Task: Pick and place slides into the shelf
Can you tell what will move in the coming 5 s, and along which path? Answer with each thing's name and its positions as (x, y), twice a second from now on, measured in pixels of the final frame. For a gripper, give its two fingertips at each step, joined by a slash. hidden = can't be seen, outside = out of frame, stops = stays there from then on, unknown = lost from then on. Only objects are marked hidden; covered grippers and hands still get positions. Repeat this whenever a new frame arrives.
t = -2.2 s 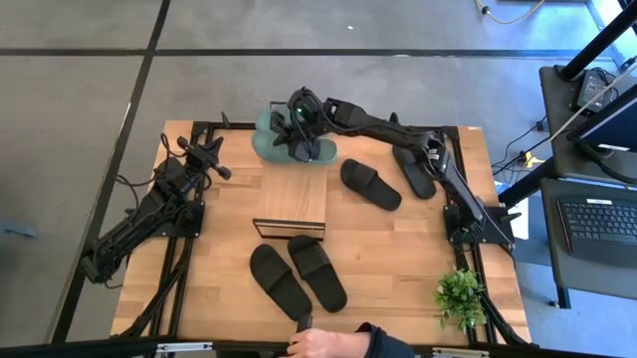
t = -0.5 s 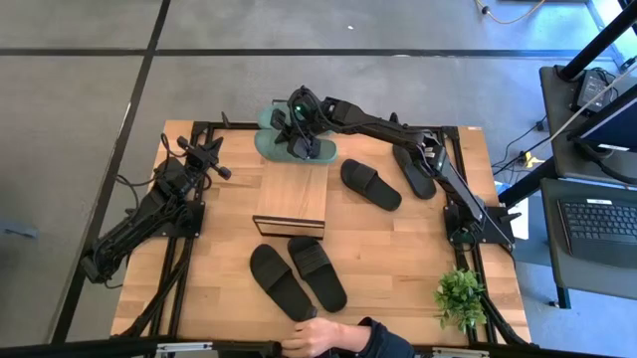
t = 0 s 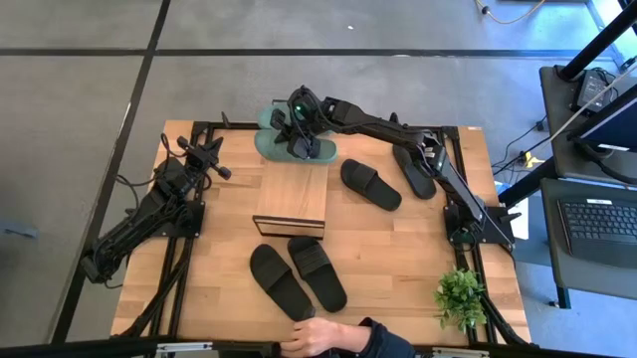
robot's right gripper: (277, 143)/(275, 141) (278, 144)/(276, 142) (278, 145)/(276, 143) (279, 146)/(275, 143) (282, 142)/(274, 137) (284, 142)/(276, 136) (285, 141)/(277, 135) (286, 143)/(277, 136) (288, 142)/(276, 133) (297, 141)/(286, 129) (312, 136)/(305, 118)

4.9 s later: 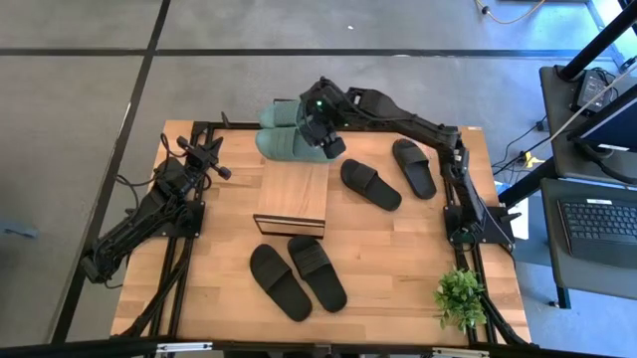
black slide: (414, 168) (414, 168) (414, 168) (414, 168) (414, 168) (414, 168) (414, 168) (414, 167) (415, 163) (406, 165) (385, 173)
black slide: (370, 184) (370, 184) (370, 184) (370, 184) (370, 184) (370, 184) (370, 184) (370, 184) (370, 184) (367, 187) (358, 193)
robot's right gripper: (309, 136)/(301, 120) (323, 149)/(320, 132) (334, 184)/(332, 166) (341, 195)/(343, 177) (378, 173)/(385, 157) (404, 168)/(411, 153) (408, 171)/(412, 156) (409, 161)/(415, 147) (413, 156)/(418, 146) (410, 152)/(410, 151) (385, 160)/(385, 160)

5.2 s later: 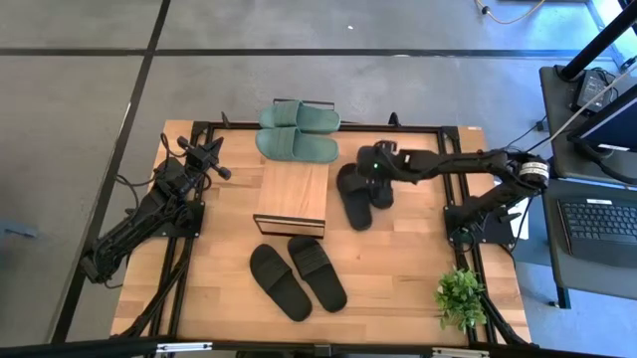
black slide: (376, 177) (363, 188) (370, 190) (369, 190) (369, 190) (367, 187) (365, 184) (363, 181) (361, 168) (362, 163) (363, 161)
black slide: (354, 196) (345, 210) stops
robot's right gripper: (374, 170)/(374, 170) (364, 180)/(364, 180) (368, 184)/(368, 184) (366, 186)/(366, 183) (366, 196)/(364, 181) (365, 189)/(365, 175) (364, 180)/(364, 172) (359, 166)/(359, 166) (347, 154)/(347, 153) stops

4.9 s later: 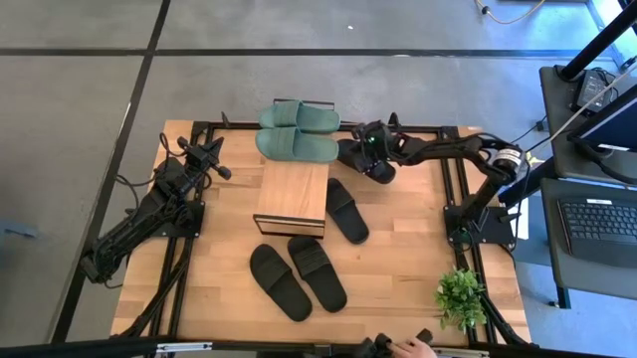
black slide: (364, 161) (360, 162) (359, 162) (359, 162) (358, 164) (355, 170) (355, 171) (355, 171) (349, 168) (344, 163) (335, 163)
robot's right gripper: (351, 151)/(351, 150) (346, 153)/(346, 152) (347, 154)/(346, 151) (348, 156)/(346, 150) (349, 158)/(346, 148) (364, 162)/(363, 151) (376, 184)/(380, 174) (387, 196)/(392, 188) (377, 192)/(382, 183) (367, 175)/(372, 167) (363, 176)/(366, 167)

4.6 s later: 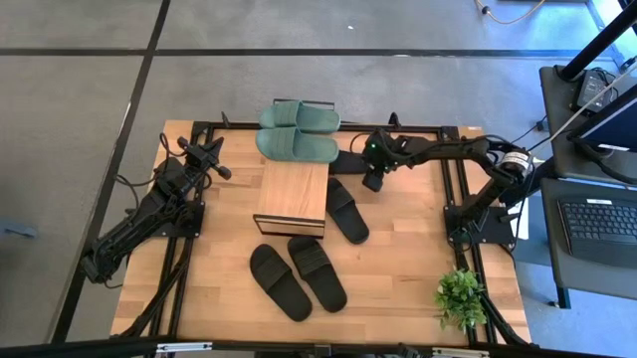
black slide: (342, 162) (333, 163) (323, 164) (315, 162) (310, 162) stops
robot's left gripper: (223, 139)/(223, 139) (223, 139)/(223, 139) (223, 139)/(223, 139) (223, 139)/(223, 139) (223, 139)/(223, 139) (237, 152)/(237, 152) (244, 166)/(244, 166) (251, 169)/(251, 169) (256, 167)/(256, 167) (257, 170)/(257, 170) (261, 171)/(261, 171)
robot's right gripper: (367, 174)/(371, 165) (362, 176)/(365, 167) (351, 172)/(354, 164) (345, 171)/(348, 163) (340, 175)/(342, 166) (344, 175)/(346, 166) (341, 172)/(343, 162) stops

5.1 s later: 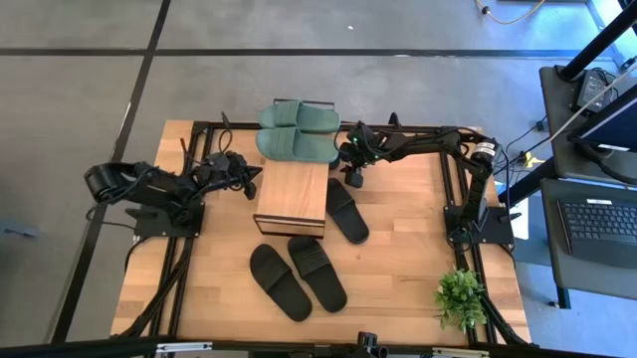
robot's left gripper: (262, 170)/(262, 170) (264, 168)/(264, 168) (268, 166)/(268, 166) (270, 169)/(270, 169) (273, 169)/(273, 169) (277, 172)/(277, 172) (281, 167)/(281, 167) (280, 164)/(280, 164) stops
robot's right gripper: (341, 171)/(342, 162) (341, 171)/(342, 162) (341, 171)/(343, 162) (341, 171)/(343, 162) (341, 171)/(343, 162) (341, 171)/(343, 162) (339, 169)/(341, 160) (337, 167)/(339, 158) (338, 162)/(341, 153) (335, 160)/(338, 151) (341, 157)/(345, 148)

